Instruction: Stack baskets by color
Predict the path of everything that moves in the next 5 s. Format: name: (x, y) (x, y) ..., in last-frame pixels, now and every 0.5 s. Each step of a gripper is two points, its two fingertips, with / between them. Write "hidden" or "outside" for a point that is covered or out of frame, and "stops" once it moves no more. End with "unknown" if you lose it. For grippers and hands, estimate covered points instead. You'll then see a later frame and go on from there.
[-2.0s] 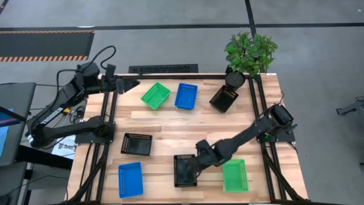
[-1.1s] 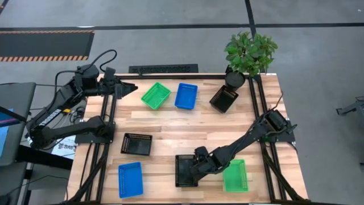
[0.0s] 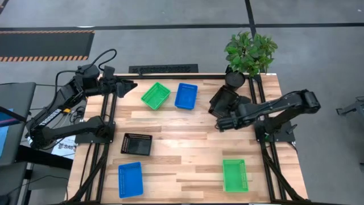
black plastic basket: (222, 103) (224, 98) (218, 100) (214, 106) stops
black plastic basket: (224, 99) (224, 99) (217, 102) (215, 108) stops
black plastic basket: (136, 144) (136, 144) (136, 144) (136, 144) (136, 144) (136, 144) (136, 144) (136, 144) (136, 144) (147, 138) (169, 117)
robot's left gripper: (133, 82)/(137, 85) (133, 81)/(136, 84) (133, 82)/(136, 85) (133, 83)/(136, 85) (133, 84)/(137, 86) (117, 120)/(121, 125) (123, 128)/(127, 134) (130, 129)/(131, 137) (134, 131)/(134, 138) (138, 136)/(138, 136) (161, 112)/(161, 112)
robot's right gripper: (233, 106)/(233, 106) (234, 99)/(234, 99) (226, 103)/(226, 103) (224, 108)/(225, 109) (221, 106)/(228, 109) (217, 110)/(226, 110) (214, 115)/(222, 115) (214, 118)/(222, 117) (214, 121)/(222, 120) (212, 126)/(221, 125) (194, 126)/(201, 126)

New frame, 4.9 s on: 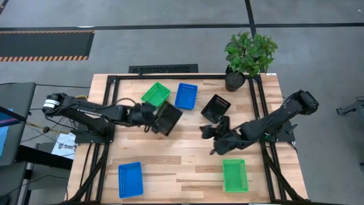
black plastic basket: (167, 118) (180, 109) (184, 110) (191, 108) (205, 105) (218, 105) (217, 105) (217, 106) stops
robot's left gripper: (157, 117)/(157, 117) (169, 106)/(169, 106) (173, 107)/(173, 107) (177, 114)/(179, 117) (171, 110)/(175, 119) (163, 101)/(168, 109) (163, 101)/(168, 109) (163, 101)/(168, 109) (162, 102)/(166, 111) (149, 108)/(153, 116) (149, 105)/(153, 114)
robot's right gripper: (200, 126)/(206, 126) (187, 117)/(194, 117) (188, 113)/(194, 112) (195, 114)/(196, 114) (217, 104)/(217, 104) (227, 110)/(227, 110) (226, 110)/(226, 110) (224, 110)/(227, 111) (221, 113)/(226, 115) (230, 156)/(237, 157) (239, 168)/(246, 168)

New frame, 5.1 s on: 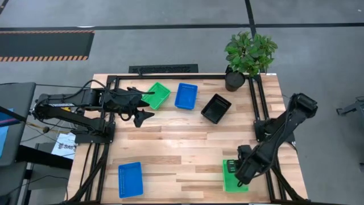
green plastic basket: (235, 175) (214, 150) (193, 124) (174, 102) (157, 87) (155, 88) (156, 92) (156, 96) stops
robot's left gripper: (149, 105)/(153, 114) (149, 104)/(153, 113) (144, 98)/(149, 106) (133, 89)/(138, 96) (130, 89)/(135, 95) (130, 90)/(135, 96) (130, 90)/(135, 96) (130, 92)/(135, 98) (127, 130)/(130, 137) (125, 154)/(126, 164) (131, 157)/(130, 168)
robot's right gripper: (239, 170)/(246, 169) (240, 173)/(245, 173) (213, 148)/(213, 148) (178, 93)/(178, 93) (160, 87)/(161, 87) (163, 92)/(164, 93) (163, 95)/(165, 96) (156, 98)/(161, 100) (169, 139)/(176, 136) (183, 155)/(190, 151) (184, 158)/(191, 154)

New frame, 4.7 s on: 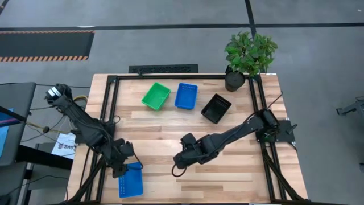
blue plastic basket: (130, 180) (133, 177) (135, 174) (149, 162) (163, 152) (166, 153) (170, 150) (172, 136) (173, 121) (183, 86) (185, 90)
robot's left gripper: (127, 159)/(128, 170) (132, 158)/(131, 169) (132, 160)/(131, 164) (149, 151)/(149, 151) (161, 141)/(161, 141) (164, 142)/(164, 142) (168, 141)/(168, 141) (170, 138)/(169, 146) (150, 111)/(150, 124) (122, 88)/(124, 98) (122, 86)/(125, 96)
robot's right gripper: (184, 157)/(190, 152) (185, 158)/(191, 154) (187, 159)/(192, 155) (189, 164)/(195, 160) (176, 148)/(183, 143) (172, 149)/(178, 143) (181, 150)/(182, 149) (187, 146)/(187, 146) (184, 122)/(184, 122) (188, 86)/(188, 86) (192, 93)/(192, 93)

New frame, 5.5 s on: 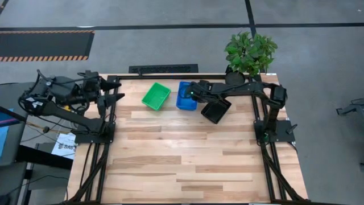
robot's left gripper: (122, 85)/(125, 95) (122, 84)/(125, 94) (123, 82)/(127, 93) (135, 112)/(134, 121) (139, 121)/(137, 130) (142, 126)/(139, 135) stops
robot's right gripper: (194, 97)/(196, 97) (196, 89)/(202, 88) (220, 96)/(223, 91) (225, 119)/(225, 114) (232, 130)/(231, 123) (228, 131)/(228, 124) stops

